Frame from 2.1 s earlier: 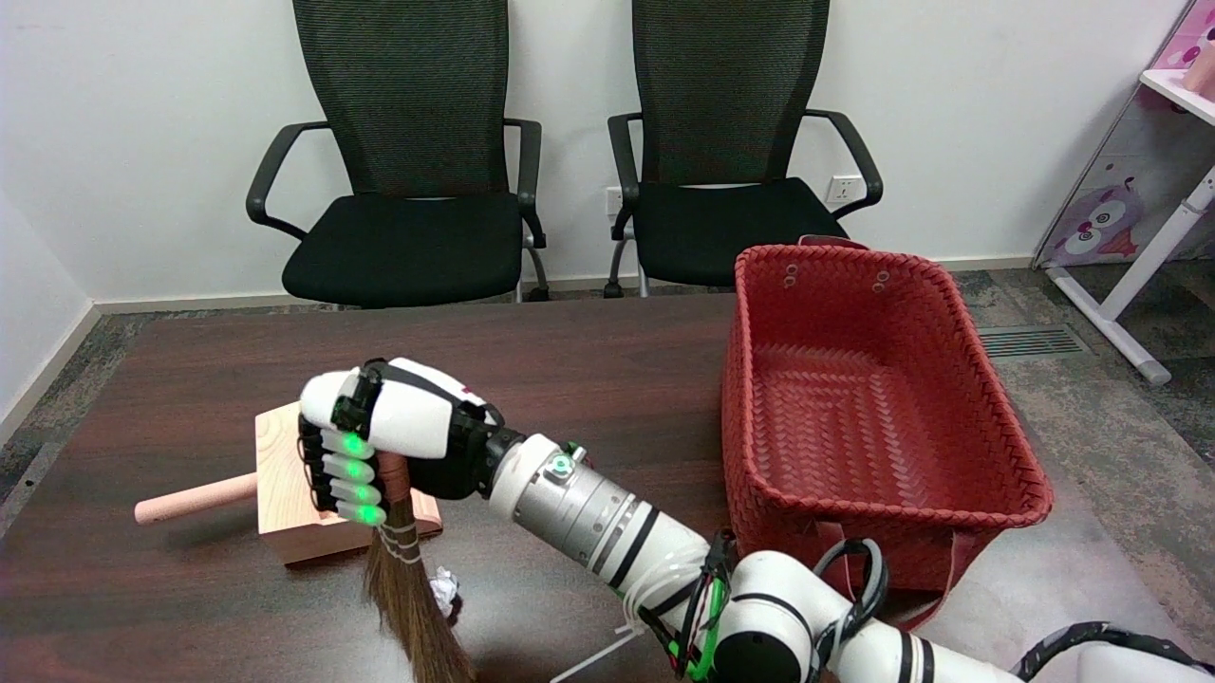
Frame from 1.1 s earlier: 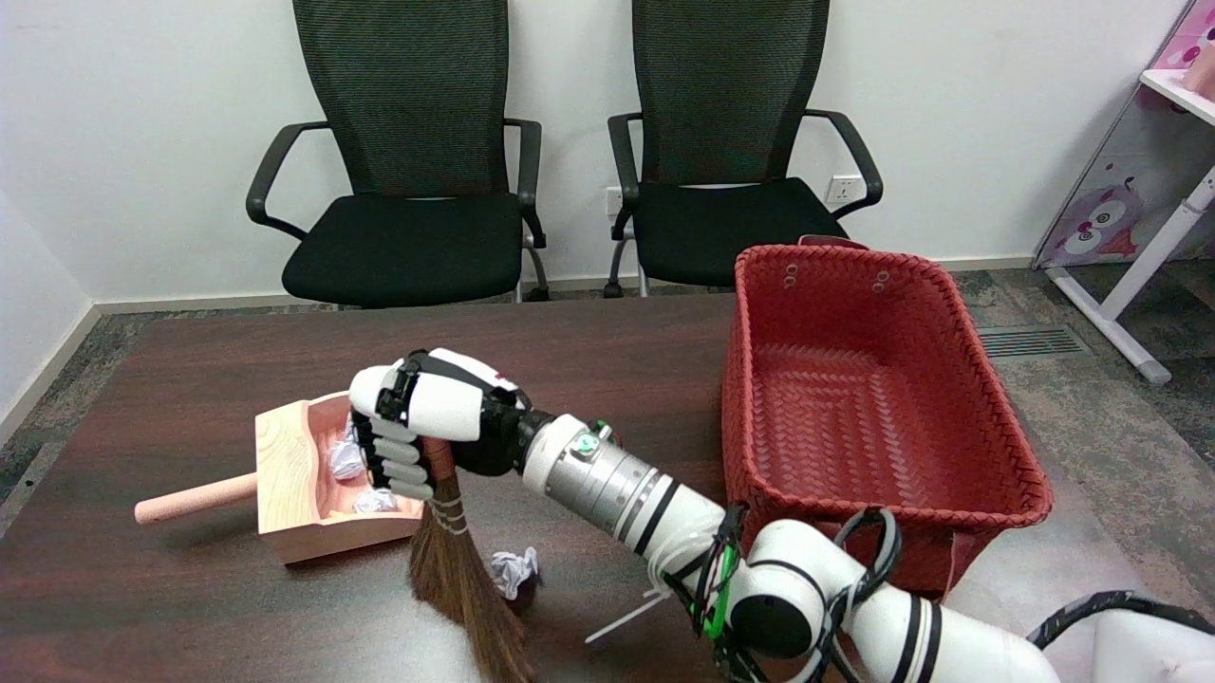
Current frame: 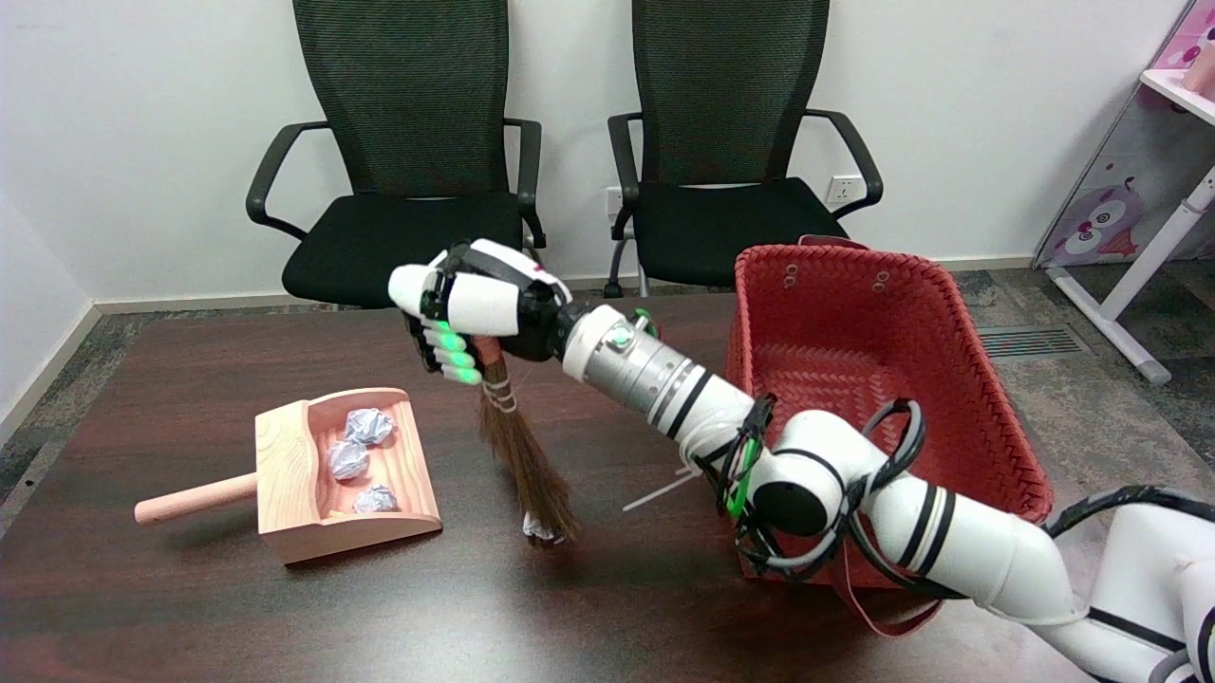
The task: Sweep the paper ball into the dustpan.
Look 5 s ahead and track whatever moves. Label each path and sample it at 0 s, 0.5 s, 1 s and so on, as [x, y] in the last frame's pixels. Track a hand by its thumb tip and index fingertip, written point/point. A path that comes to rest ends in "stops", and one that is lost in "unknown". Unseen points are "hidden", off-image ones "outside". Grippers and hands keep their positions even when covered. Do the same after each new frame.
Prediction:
brown straw hand broom: [516, 442] [511, 402] [526, 372] [562, 385] [576, 418] [591, 451] [606, 484] [562, 489] [519, 494] [487, 480] [469, 433]
crumpled paper ball: [545, 522] [547, 522] [547, 522] [547, 522] [547, 522] [547, 522] [547, 522] hidden hidden hidden [446, 487]
white five-fingered robot hand: [404, 307]/[448, 330] [393, 268]/[438, 290] [393, 279]/[438, 304] [437, 304]/[478, 315] [466, 327]/[509, 339] [495, 350]/[539, 363] [524, 374]/[570, 387] [475, 369]/[519, 383] [426, 364]/[469, 378] [408, 334]/[442, 355] [436, 269]/[453, 300]

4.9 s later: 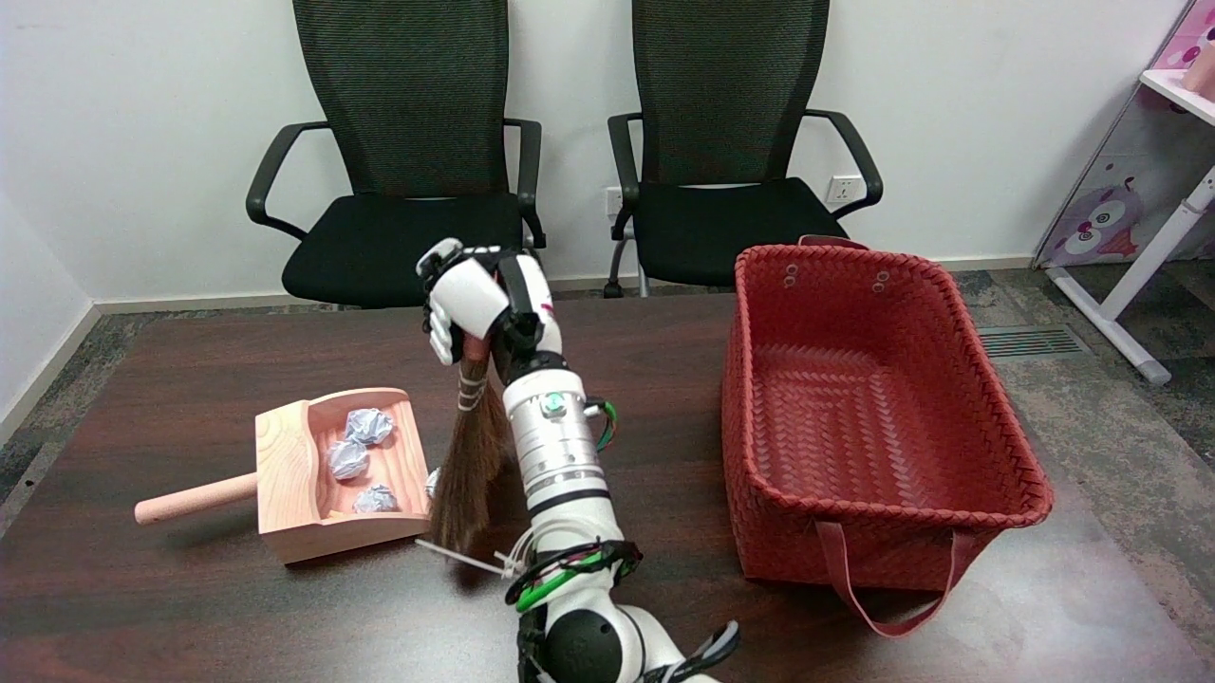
brown straw hand broom: [473, 446] [476, 395] [495, 389] [490, 421] [496, 445] [476, 452] [420, 429] [363, 406] [338, 360] [410, 319] [461, 324]
crumpled paper ball: [446, 486] [446, 489] [446, 488] [446, 488] [446, 488] [436, 485] [411, 479] [385, 472] [458, 440] [475, 434] [475, 434]
white five-fingered robot hand: [429, 281]/[448, 313] [444, 231]/[458, 264] [408, 244]/[435, 278] [342, 336]/[387, 355] [335, 383]/[383, 390] [335, 363]/[381, 375] [323, 292]/[364, 315] [311, 222]/[347, 256] [357, 135]/[391, 178] [368, 125]/[408, 169] [391, 160]/[431, 196]

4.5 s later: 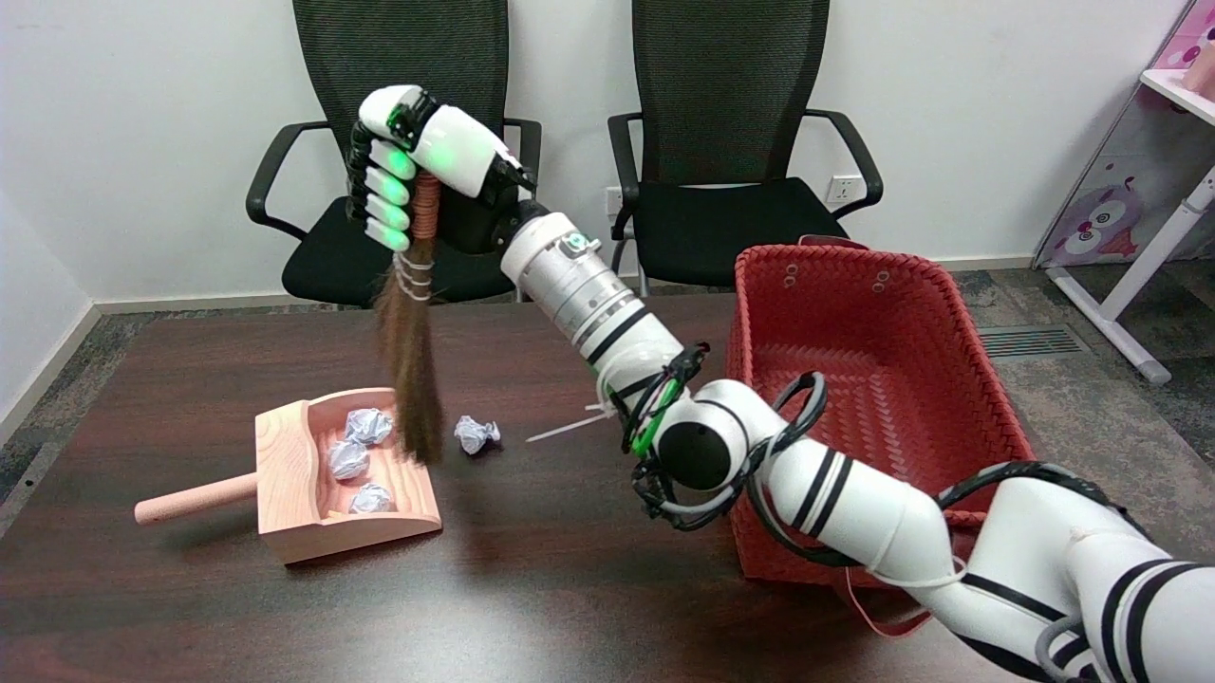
brown straw hand broom: [410, 319] [461, 324] [511, 330] [543, 341] [533, 365] [486, 391] [458, 415] [435, 393] [380, 372] [404, 323] [509, 285]
white five-fingered robot hand: [368, 125]/[408, 169] [391, 160]/[431, 196] [414, 195]/[454, 224] [423, 226]/[464, 248] [407, 253]/[448, 272] [361, 273]/[404, 296] [330, 292]/[372, 313] [323, 256]/[363, 283] [353, 178]/[393, 212] [397, 129]/[437, 167] [459, 127]/[497, 157]

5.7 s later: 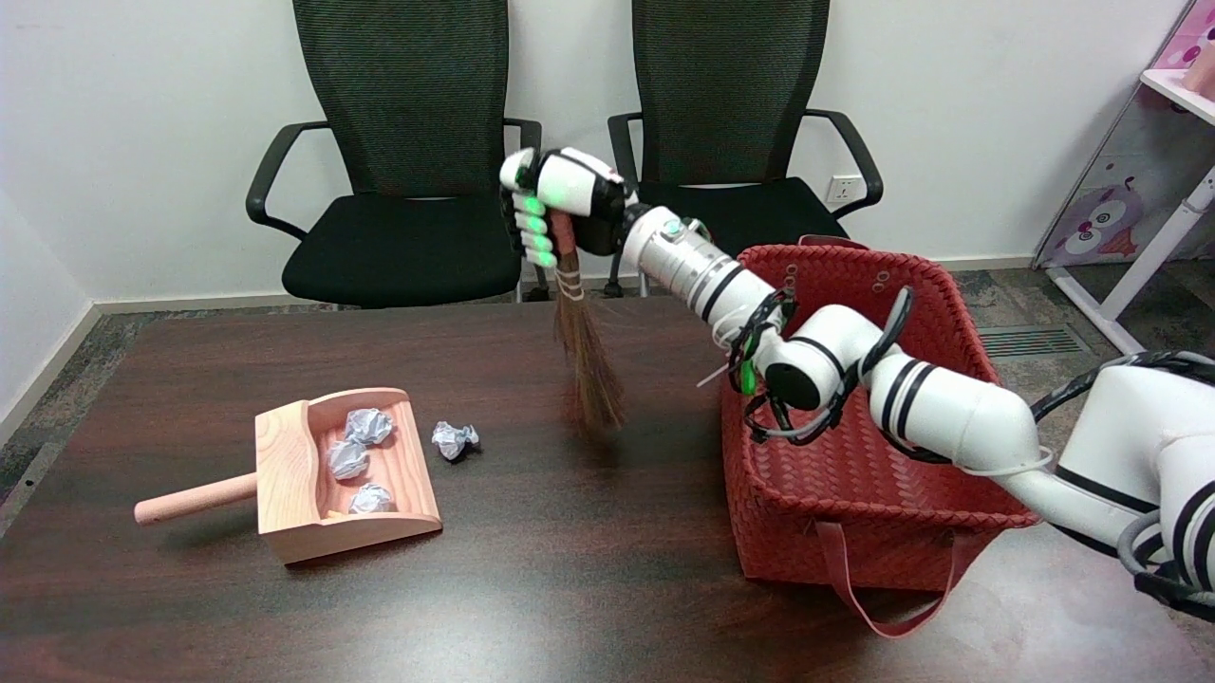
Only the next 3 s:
brown straw hand broom: [581, 319] [590, 362] [558, 390] [510, 422] [433, 443] [344, 394] [347, 275]
crumpled paper ball: [454, 440] [454, 440] [454, 440] [452, 441] [408, 455] [361, 472] [357, 475]
red woven basket: [877, 417] [877, 417] [877, 417] [873, 418] [859, 423] stops
white five-fingered robot hand: [511, 186]/[541, 209] [480, 252]/[513, 269] [431, 296]/[465, 311] [373, 322]/[410, 339] [308, 306]/[347, 331] [274, 200]/[318, 235] [337, 57]/[382, 80]

